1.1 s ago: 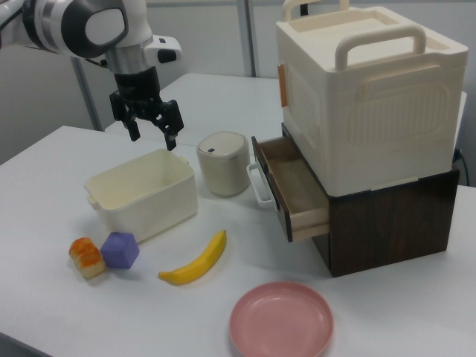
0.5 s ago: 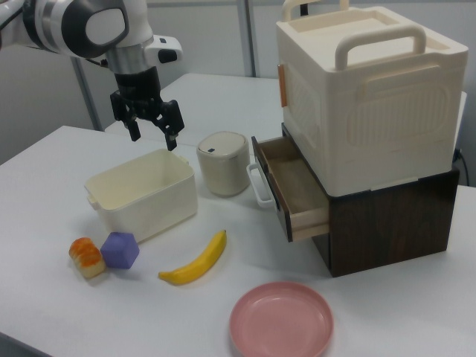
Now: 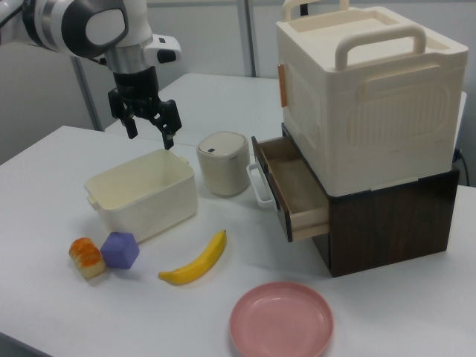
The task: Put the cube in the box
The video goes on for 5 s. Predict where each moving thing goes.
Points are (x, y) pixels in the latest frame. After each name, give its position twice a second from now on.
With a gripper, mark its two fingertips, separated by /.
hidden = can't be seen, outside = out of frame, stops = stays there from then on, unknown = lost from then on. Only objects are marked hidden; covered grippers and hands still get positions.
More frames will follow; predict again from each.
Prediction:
gripper: (170, 148)/(136, 138) (169, 151)/(133, 145) (158, 170)/(117, 167) (149, 182)/(109, 181) (140, 201)/(101, 200) (135, 214)/(98, 214) (129, 217)/(91, 218) (127, 223)/(89, 224) (133, 228)/(96, 230) (137, 235)/(102, 236) (137, 243)/(102, 243)

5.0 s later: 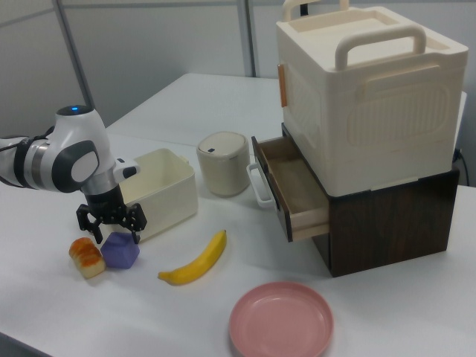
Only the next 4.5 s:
purple cube: (120, 251) (121, 251) (117, 240) (114, 224) (126, 196) (139, 168) (151, 186) (153, 193) (152, 196) (152, 197)
gripper: (137, 243)/(102, 244) (133, 250)/(112, 251) (125, 238)/(103, 239) (127, 223)/(104, 225) (138, 190)/(116, 192) (150, 167)/(130, 169) (154, 167)/(130, 168) (156, 162)/(124, 163) (154, 149)/(124, 146) (160, 146)/(134, 139)

